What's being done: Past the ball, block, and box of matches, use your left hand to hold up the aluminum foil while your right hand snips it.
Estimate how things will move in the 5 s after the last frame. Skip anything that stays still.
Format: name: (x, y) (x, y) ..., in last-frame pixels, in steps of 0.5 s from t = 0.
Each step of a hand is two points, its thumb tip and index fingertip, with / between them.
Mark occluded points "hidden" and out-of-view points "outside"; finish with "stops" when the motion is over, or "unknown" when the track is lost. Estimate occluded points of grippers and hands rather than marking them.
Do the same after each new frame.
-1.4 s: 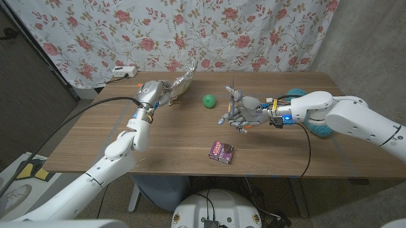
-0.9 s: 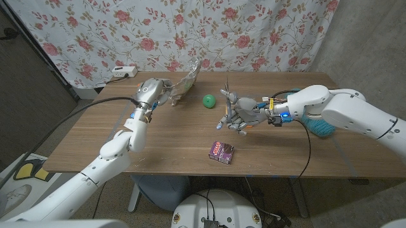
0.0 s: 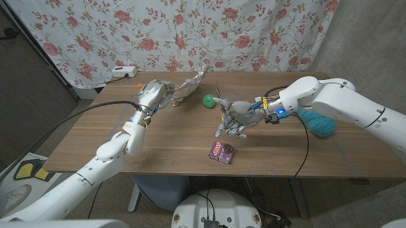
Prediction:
crumpled aluminum foil: (190, 85) (195, 86) (200, 87) (205, 88) (207, 89) stops
gray and yellow scissors: (223, 109) (222, 110) (222, 111) (221, 112) (219, 114) (218, 115) (218, 116) (220, 117) (223, 117) stops
left robot hand: (176, 94)/(176, 88) (178, 93)/(179, 88) (180, 91)/(182, 87) (182, 90)/(184, 86) (183, 89)/(185, 86) (183, 90)/(185, 88) (183, 92)/(186, 89) stops
right robot hand: (214, 99)/(216, 136) (213, 100)/(216, 137) (213, 100)/(215, 137) (212, 102)/(215, 139) (210, 104)/(215, 141) (208, 106)/(215, 143) (207, 108)/(215, 143) (210, 108)/(217, 142) (212, 109)/(219, 142) stops

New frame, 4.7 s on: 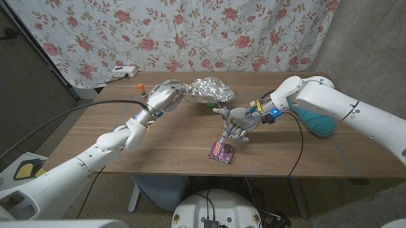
crumpled aluminum foil: (208, 91) (209, 91) (210, 91) (211, 92) (213, 92) (214, 92) (216, 93) (217, 94) (217, 94) (215, 96) (215, 99)
gray and yellow scissors: (224, 118) (225, 118) (225, 118) (225, 118) (226, 118) (227, 118) (228, 118) (229, 120) (228, 120) (220, 121) (213, 129)
left robot hand: (183, 94)/(187, 91) (184, 96)/(187, 92) (185, 97)/(188, 93) (185, 98)/(188, 94) (186, 99)/(189, 95) (187, 100)/(189, 96) (188, 101)/(191, 98) (189, 102)/(193, 98) (189, 103)/(193, 99) (188, 104)/(192, 98) (187, 103)/(190, 97)
right robot hand: (214, 110)/(221, 142) (214, 109)/(222, 142) (214, 109)/(222, 143) (214, 109)/(222, 143) (215, 109)/(222, 143) (217, 109)/(223, 143) (218, 110)/(225, 144) (219, 110)/(224, 145) (224, 111)/(223, 145) (237, 114)/(222, 144) (237, 111)/(221, 141)

